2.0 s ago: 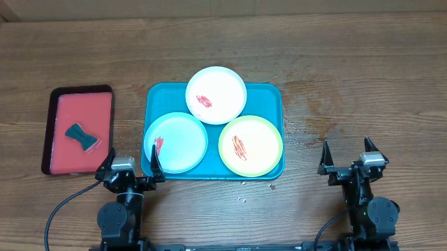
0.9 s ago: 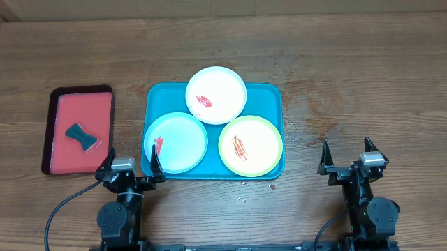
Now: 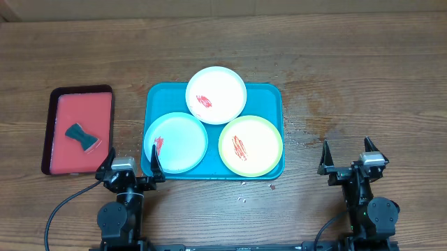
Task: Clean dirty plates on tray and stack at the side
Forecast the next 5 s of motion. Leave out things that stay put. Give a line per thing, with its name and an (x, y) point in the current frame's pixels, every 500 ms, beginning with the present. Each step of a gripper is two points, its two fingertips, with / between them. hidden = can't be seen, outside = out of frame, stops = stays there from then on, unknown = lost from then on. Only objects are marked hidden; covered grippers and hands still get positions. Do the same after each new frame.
robot's left gripper: (115, 149)/(153, 146) (126, 135)/(167, 147) (104, 126)/(148, 127) (55, 94)/(101, 79) (19, 122)/(49, 90) (46, 136)/(66, 107) (65, 141)/(82, 120) (70, 144)/(86, 125) (74, 145)/(87, 130) (89, 153)/(101, 138) (79, 146)/(98, 122)

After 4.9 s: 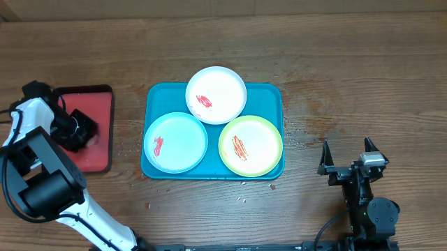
dark green sponge: hidden hidden hidden hidden (78, 136) (80, 138) hidden (80, 140) (75, 136) (61, 115) (66, 116)
robot's left gripper: (88, 146)/(97, 133) (70, 139)/(83, 124) (69, 153)/(91, 129) (87, 143)/(88, 143) (69, 140)/(89, 117) (73, 149)/(92, 128) (88, 146)/(90, 143) (72, 151)/(93, 127) (79, 138)/(79, 138) (61, 114)/(61, 114) (67, 114)/(67, 114)

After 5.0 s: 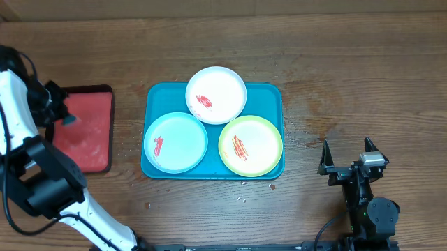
dark green sponge: (66, 116) (76, 135) (83, 122) (82, 107) (161, 135) (181, 142) stops
robot's left gripper: (67, 114)/(67, 114) (78, 135)/(78, 135) (85, 123)/(86, 122) (86, 99)/(86, 99) (177, 132)/(177, 132) (174, 142)/(191, 138) (144, 109)/(170, 98) (131, 111)/(162, 96) stops
robot's right gripper: (326, 141)/(365, 138) (326, 141)/(365, 138) (326, 141)/(365, 138) (326, 141)/(365, 138) (326, 141)/(365, 138) (326, 141)/(365, 138) (326, 141)/(365, 138) (327, 153)/(374, 135) (332, 119)/(380, 99) (261, 84)/(278, 82) (211, 93)/(223, 92)

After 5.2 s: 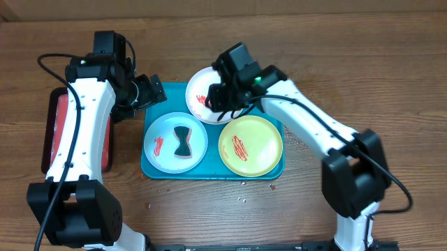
dark green sponge: (183, 142) (183, 142) (183, 142) (183, 142) (183, 142) (183, 142) (175, 146) (159, 143) (164, 137) (162, 146) (160, 150)
robot's left gripper: (133, 112)/(163, 97) (133, 112)/(163, 97) (135, 113)/(162, 100) (160, 132)/(181, 124) (171, 143)/(188, 137) (173, 138)/(188, 133) (181, 143)/(181, 143) (149, 147)/(149, 147) (171, 127)/(171, 127) (155, 150)/(155, 150) (153, 149)/(153, 149)
robot's right gripper: (207, 105)/(216, 104) (199, 126)/(209, 125) (204, 137)/(214, 136) (207, 137)/(210, 136) stops

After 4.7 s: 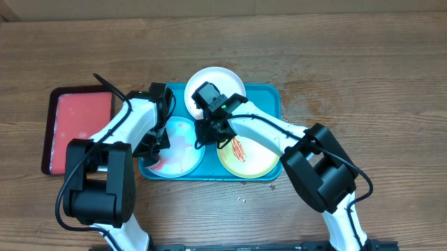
dark green sponge: (150, 155) (168, 145) (163, 147) (158, 143) (161, 123) (164, 133) (165, 140) (166, 146) (165, 151) (156, 144) hidden
light blue plate: (173, 146) (182, 142) (178, 141) (175, 137) (178, 131) (180, 140) stops
white plate: (215, 96) (219, 93) (219, 93) (220, 92) (225, 90) stops
robot's left gripper: (143, 156)/(143, 156) (173, 143)/(173, 143) (178, 147)/(179, 147) (156, 139)/(156, 139) (159, 111)/(159, 111) (167, 132)/(167, 132) (165, 137)/(165, 137) (169, 145)/(169, 145) (165, 148)/(166, 148) (149, 131)/(149, 131) (159, 114)/(159, 114)

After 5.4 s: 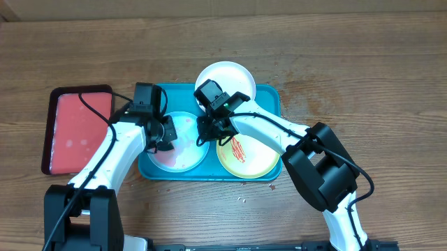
dark green sponge: (164, 142) (162, 153) (158, 153) hidden hidden hidden hidden hidden hidden hidden hidden
light blue plate: (177, 142) (177, 141) (177, 141) (177, 141) (178, 142) (178, 142) (179, 143) (166, 123) (174, 96) (173, 88) (170, 85)
robot's left gripper: (164, 136)/(164, 136) (158, 149)/(158, 149) (150, 139)/(150, 139) (152, 113)/(152, 113) (162, 150)/(162, 149) (151, 138)/(151, 138) (132, 103)/(132, 103) (69, 114)/(69, 113) (45, 131)/(45, 131) stops
robot's right gripper: (209, 134)/(209, 134) (209, 135)/(209, 135) (209, 135)/(209, 135) (209, 134)/(209, 134) (209, 134)/(209, 134) (209, 134)/(209, 134) (209, 135)/(209, 135) (200, 111)/(200, 111) (201, 77)/(201, 77) (193, 71)/(193, 71) (190, 73)/(190, 73)

